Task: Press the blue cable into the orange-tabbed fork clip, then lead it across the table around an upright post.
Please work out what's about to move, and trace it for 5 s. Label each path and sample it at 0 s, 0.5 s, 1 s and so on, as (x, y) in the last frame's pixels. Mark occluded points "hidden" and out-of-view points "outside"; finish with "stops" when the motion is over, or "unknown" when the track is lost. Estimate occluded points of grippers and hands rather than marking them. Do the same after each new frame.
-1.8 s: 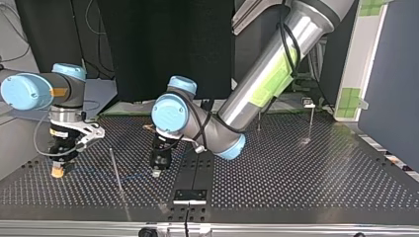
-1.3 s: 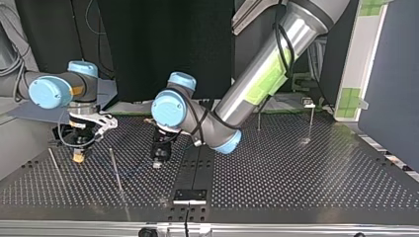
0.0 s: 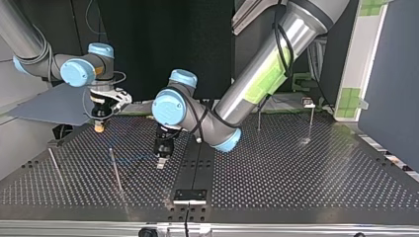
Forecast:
blue cable: (141, 157) (141, 155) (142, 152) (142, 149) (143, 145) (144, 141) (145, 137) (147, 134) (149, 134) (151, 135) (154, 137)
robot's left gripper: (160, 162) (160, 162) (162, 162) (161, 161) (161, 161) (161, 159) (159, 157) stops
robot's right gripper: (102, 126) (105, 114) (103, 104) (101, 102) (97, 101) (94, 97) (95, 99) (104, 92) (108, 91) (113, 85) (113, 84)

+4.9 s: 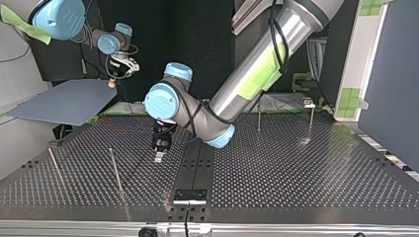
blue cable: (153, 136) (157, 139) (161, 141) (161, 141) (161, 144) (156, 146) (152, 149) (149, 149) stops
robot's left gripper: (159, 156) (164, 158) (166, 161) (167, 162) (166, 167) (157, 175) (148, 177) (143, 176) (141, 173) (145, 170) (144, 169)
robot's right gripper: (114, 83) (112, 89) (112, 91) (114, 93) (114, 92) stops

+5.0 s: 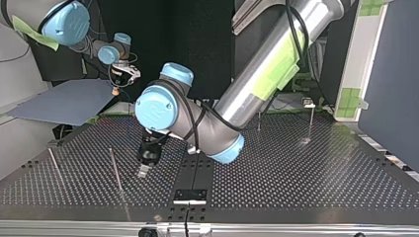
blue cable: (149, 146) (146, 144) (143, 141) (144, 139) (146, 137) (148, 134) (149, 132) (153, 131) (166, 124) (175, 119) (180, 118)
robot's left gripper: (144, 169) (132, 165) (131, 164) (131, 165) (137, 157) (137, 153) (138, 153) (141, 154) (160, 141) (173, 129) (188, 126)
robot's right gripper: (117, 91) (118, 91) (118, 91) (118, 91) (118, 91) (118, 91) (118, 91) (118, 91) (118, 91) (118, 98) (115, 107)

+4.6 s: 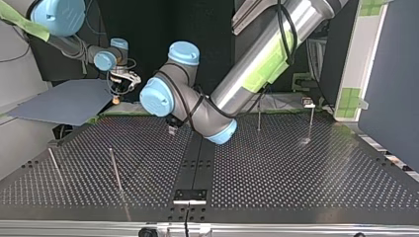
blue cable: (177, 118) (181, 118) (177, 120) (168, 123) (158, 125) (149, 128) (143, 130) (138, 132) (134, 134) (132, 135) (131, 136)
robot's left gripper: (176, 128) (190, 126) (188, 125) (176, 122) (163, 121) (159, 123) (146, 129) (138, 128) (127, 131) (121, 139) (115, 149)
robot's right gripper: (118, 100) (113, 110) (104, 125) (89, 143) (69, 153) (52, 151) (47, 145) (43, 144) (47, 144) (54, 144) (62, 144)

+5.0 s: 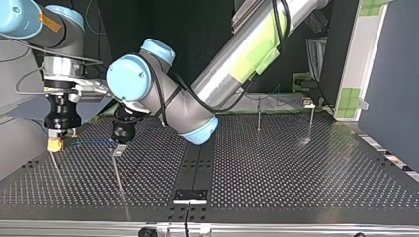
blue cable: (131, 136) (133, 137) (134, 141) (132, 149) (134, 163) (135, 170) (139, 175) (142, 169) (145, 166) (144, 171) (142, 174)
robot's left gripper: (115, 149) (126, 151) (139, 153) (133, 162) (132, 173) (137, 176) (142, 183) (152, 172) (159, 165) (164, 167) (163, 166)
robot's right gripper: (62, 144) (65, 144) (64, 144) (62, 148) (65, 159) (59, 170) (63, 170) (78, 162) (91, 154) (106, 138) (111, 130)

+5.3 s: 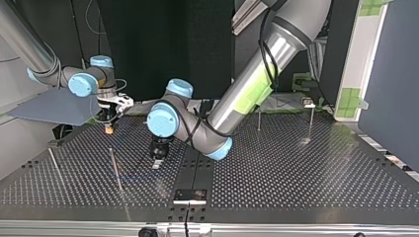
robot's left gripper: (156, 162) (152, 165) (151, 169) (151, 167) (153, 166) (154, 166) (154, 166) (154, 166) (155, 166) (159, 161) (169, 153)
robot's right gripper: (112, 128) (108, 124) (111, 118) (113, 114) (117, 110) (119, 107) (118, 103) (114, 102) stops

